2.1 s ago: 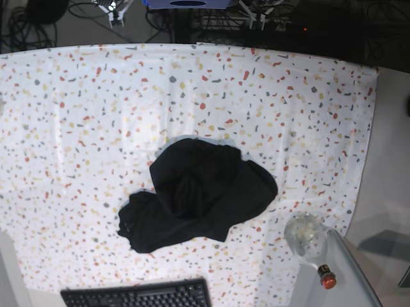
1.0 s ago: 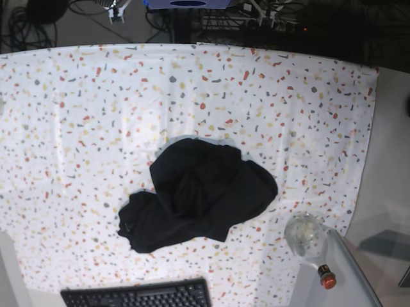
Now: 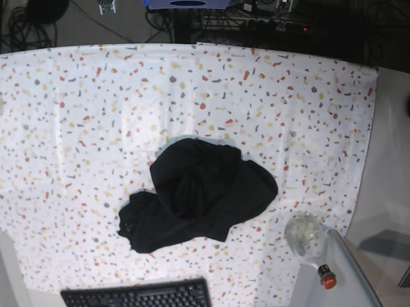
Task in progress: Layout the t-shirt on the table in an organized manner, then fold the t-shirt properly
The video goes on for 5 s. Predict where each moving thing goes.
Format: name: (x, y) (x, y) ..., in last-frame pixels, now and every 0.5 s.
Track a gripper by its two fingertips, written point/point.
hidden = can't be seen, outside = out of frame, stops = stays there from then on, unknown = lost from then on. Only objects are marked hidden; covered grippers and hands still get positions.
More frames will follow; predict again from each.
black t-shirt: (195, 195) (195, 195) (195, 195) (211, 190) (231, 183) (247, 177) (247, 177) (245, 179) (232, 185) (189, 185) (171, 172)
robot's left gripper: outside (295, 34)/(295, 34) (289, 105)/(289, 105) (266, 167)/(249, 169) (217, 159)/(216, 159) (261, 149)/(260, 149) (302, 131)/(301, 131) (309, 114)/(308, 114) (310, 105)/(309, 105) (313, 106)/(309, 107) (323, 103)/(298, 107)
robot's right gripper: outside (101, 39)/(101, 39) (104, 157)/(104, 157) (136, 217)/(112, 222) (135, 210)/(113, 214) (147, 215)/(123, 220) (184, 223)/(162, 223) (180, 210)/(177, 210) (159, 225)/(158, 225) (77, 228)/(76, 228) (44, 171)/(38, 168)

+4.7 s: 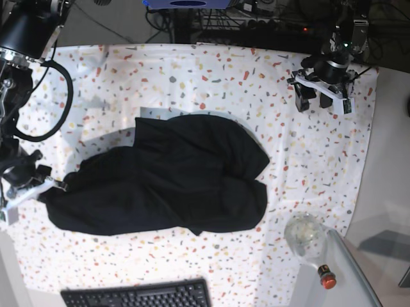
black t-shirt: (172, 179) (170, 168) (170, 168) (170, 168) (170, 167) (149, 151) (122, 129) (122, 129) (181, 129) (197, 130) (197, 130)
robot's left gripper: (320, 105)/(301, 108) (322, 101)/(298, 105) (331, 100)/(307, 104) (337, 92)/(313, 97) (336, 93)/(313, 98) (316, 106)/(292, 109) (263, 139)/(235, 135) (168, 156)/(168, 156) (249, 145)/(249, 144) (260, 140)/(260, 140) (259, 138)/(259, 137)
robot's right gripper: (50, 205)/(50, 205) (51, 194)/(30, 187) (220, 145)/(197, 161) (214, 162)/(193, 177) (165, 184)/(164, 184) (38, 118)/(37, 117) (23, 60)/(23, 59) (27, 102)/(14, 95) (70, 171)/(54, 169) (152, 185)/(125, 188) (146, 197)/(126, 199)

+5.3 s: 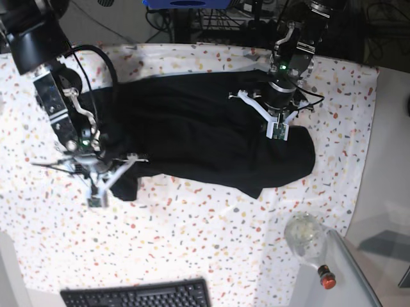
black t-shirt: (197, 130) (190, 130) (187, 128) (186, 127) (186, 127) (186, 126) (179, 136) (148, 201) (99, 250) (104, 235) (151, 176)
robot's left gripper: (260, 129)/(260, 129) (260, 127)/(260, 127) (275, 140)/(275, 140) (320, 103)/(285, 107) (302, 97)/(269, 101) (278, 97)/(277, 97) (290, 123)/(288, 123) (255, 242)/(253, 241) outside (245, 243)/(243, 242) (251, 114)/(249, 113)
robot's right gripper: (115, 184)/(115, 184) (56, 127)/(55, 127) (53, 143)/(52, 142) (47, 185)/(24, 179) (64, 127)/(43, 119) (85, 109)/(69, 106) (59, 121)/(58, 121) (20, 244)/(19, 243) outside outside (47, 98)/(46, 98)

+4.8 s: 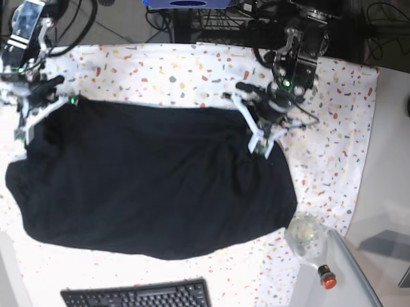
black t-shirt: (151, 180) (151, 171) (150, 166) (149, 163) (148, 160) stops
robot's left gripper: (249, 137)/(247, 136) (251, 114)/(249, 113) (295, 118)/(263, 111) (319, 111)/(282, 108) (311, 98)/(301, 98) (329, 89)/(329, 89) (338, 94)/(311, 98) (300, 165)/(273, 162) (275, 156)/(260, 153) (267, 146)/(267, 146) (278, 141)/(277, 141)
robot's right gripper: (40, 126)/(39, 126) (35, 86)/(34, 86) (18, 77)/(12, 72) outside (28, 131)/(12, 123) (41, 131)/(25, 125) (46, 119)/(46, 119) stops

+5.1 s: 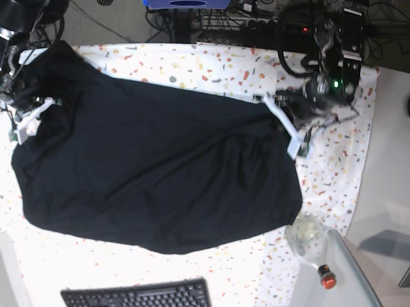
black t-shirt: (149, 159) (149, 157) (147, 156) (147, 156) (147, 156) (147, 156) (148, 151) (149, 147) (151, 175) (154, 211) (104, 272)
robot's left gripper: (274, 123)/(274, 123) (270, 53)/(270, 53) (294, 41)/(294, 41) (304, 58)/(269, 50) (288, 67)/(255, 62) (284, 77)/(257, 75) (278, 59)/(277, 59) (297, 74)/(296, 74) (296, 88)/(295, 88) (272, 223)/(271, 223) outside
robot's right gripper: (47, 118)/(46, 118) (47, 118)/(46, 118) (32, 107)/(32, 107) (32, 109)/(31, 109) (32, 109)/(31, 109) (32, 109)/(31, 109) (33, 97)/(32, 97) (39, 92)/(38, 91) (22, 108)/(21, 108) (16, 227)/(15, 227) outside

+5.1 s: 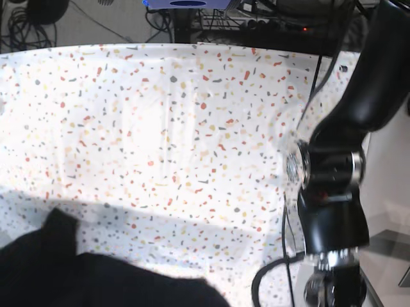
black t-shirt: (88, 287) (123, 227) (135, 188) (137, 179) (138, 177) (139, 175) (140, 171) (142, 168) (145, 174) (147, 186) (149, 193)
robot's left gripper: outside (272, 194)/(272, 194) (287, 133)/(286, 133) (286, 109)/(286, 108) (287, 109)/(286, 109) (288, 109)/(288, 109) (288, 109)/(288, 109) (300, 101)/(300, 101) (308, 143)/(307, 143) (296, 161)/(295, 161) (293, 185)/(293, 185)
robot's right gripper: outside outside (14, 112)/(13, 112) (33, 85)/(32, 85) (12, 102)/outside (25, 97)/(11, 83) (29, 96)/(23, 91) (19, 86)/(18, 86) (26, 135)/(26, 135) (32, 172)/(32, 172) (30, 184)/(29, 184)

